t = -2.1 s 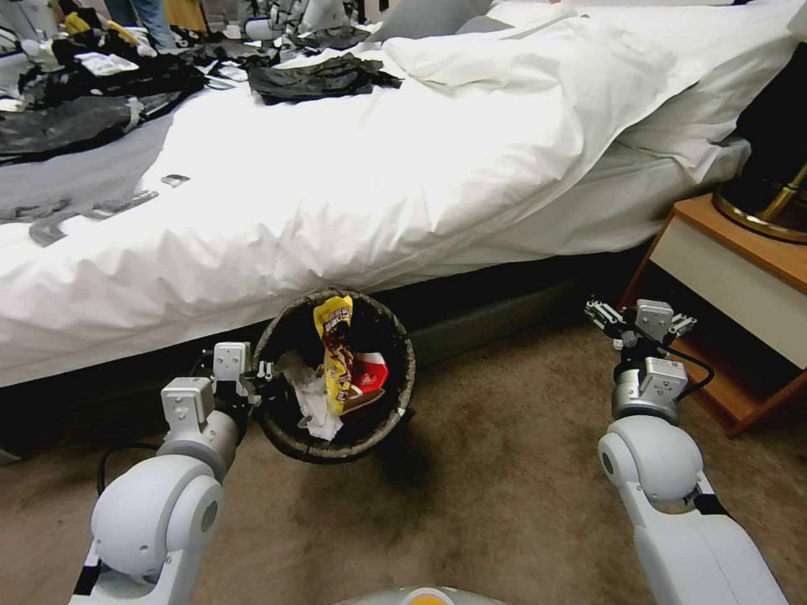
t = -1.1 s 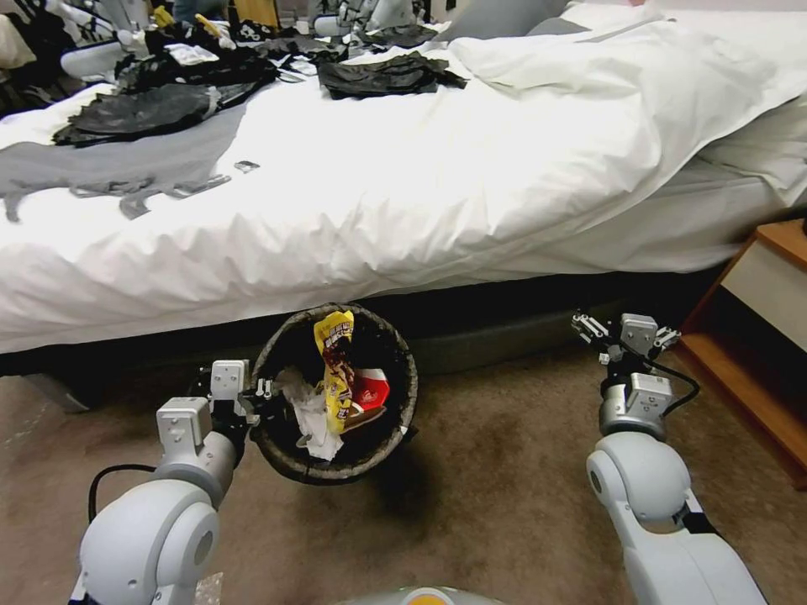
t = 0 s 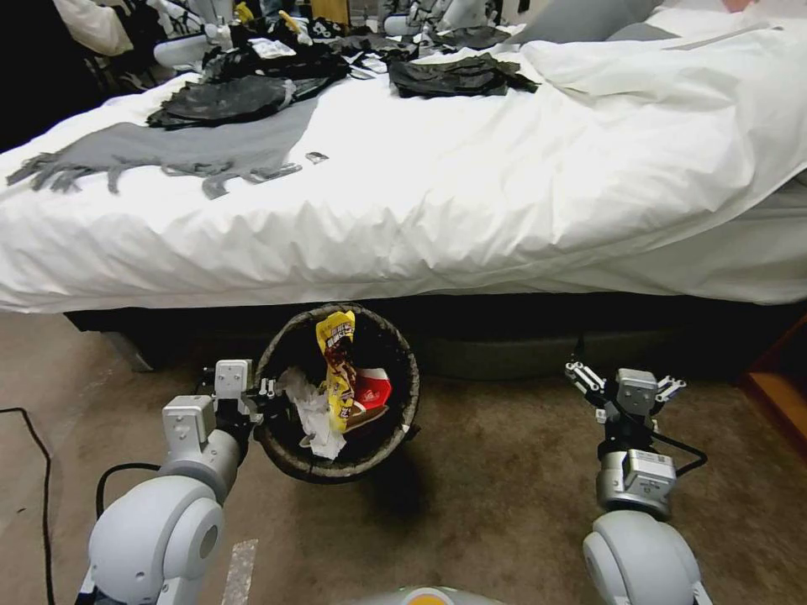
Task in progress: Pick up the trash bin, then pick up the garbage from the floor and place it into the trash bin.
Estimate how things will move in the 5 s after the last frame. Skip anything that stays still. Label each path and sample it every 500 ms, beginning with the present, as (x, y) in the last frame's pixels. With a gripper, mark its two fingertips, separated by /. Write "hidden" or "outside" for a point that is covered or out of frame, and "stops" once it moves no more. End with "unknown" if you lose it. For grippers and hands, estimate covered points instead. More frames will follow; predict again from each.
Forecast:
robot's right gripper: (657, 346)/(583, 336) (639, 345)/(568, 336) (639, 344)/(568, 336) (638, 346)/(567, 338) (636, 347)/(566, 339) (643, 348)/(572, 339) (675, 345)/(600, 334) (678, 347)/(603, 337) (642, 357)/(571, 352) (645, 354)/(574, 349) (648, 354)/(576, 348)

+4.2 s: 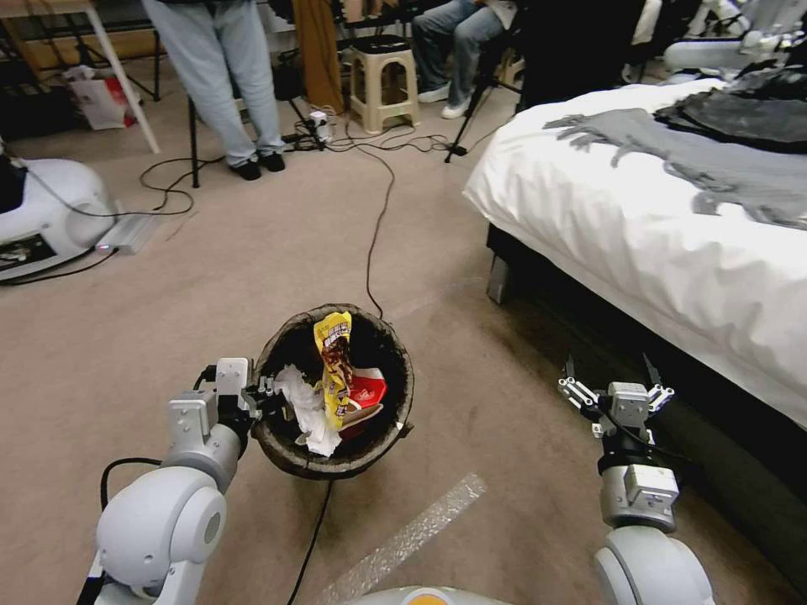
trash bin with black liner: (333, 392) (333, 391) (332, 389) (332, 389) (332, 389) (332, 389) (333, 391) (326, 381) (332, 396) (339, 403) (322, 410)
robot's left gripper: (268, 361)/(268, 361) (269, 361)/(269, 361) (267, 360)/(267, 360) (267, 361)/(267, 361) (266, 361)/(267, 361) (267, 361)/(268, 361) (268, 362)/(268, 362) (260, 348)/(260, 348) (273, 364)/(273, 364) (280, 375)/(281, 375) (261, 374)/(292, 370)

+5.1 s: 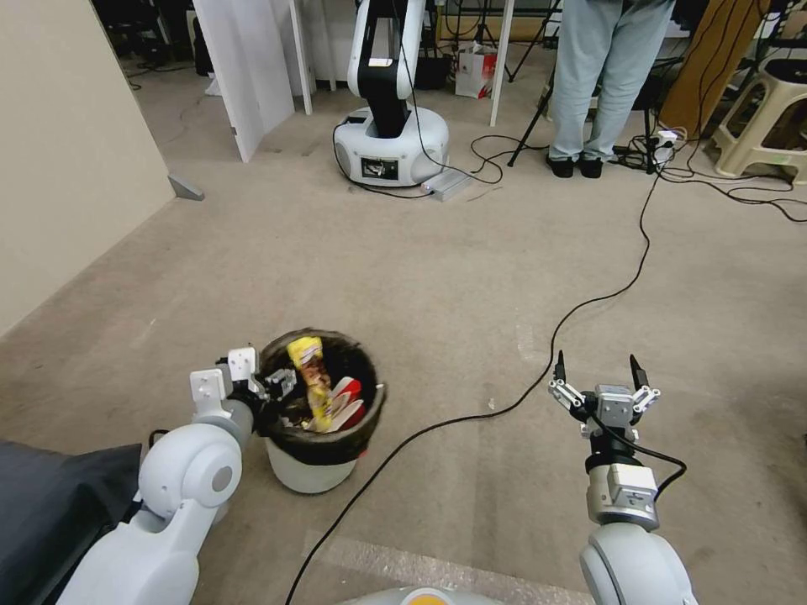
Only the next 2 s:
trash bin with black liner: (319, 411) (303, 418) stops
robot's left gripper: (254, 368)/(291, 363) (223, 340)/(283, 337) (199, 303)/(269, 304) (207, 325)/(274, 324) (213, 327)/(280, 327)
robot's right gripper: (631, 357)/(562, 353) (632, 357)/(562, 352) (642, 352)/(571, 346) (650, 350)/(577, 342) (652, 348)/(579, 341)

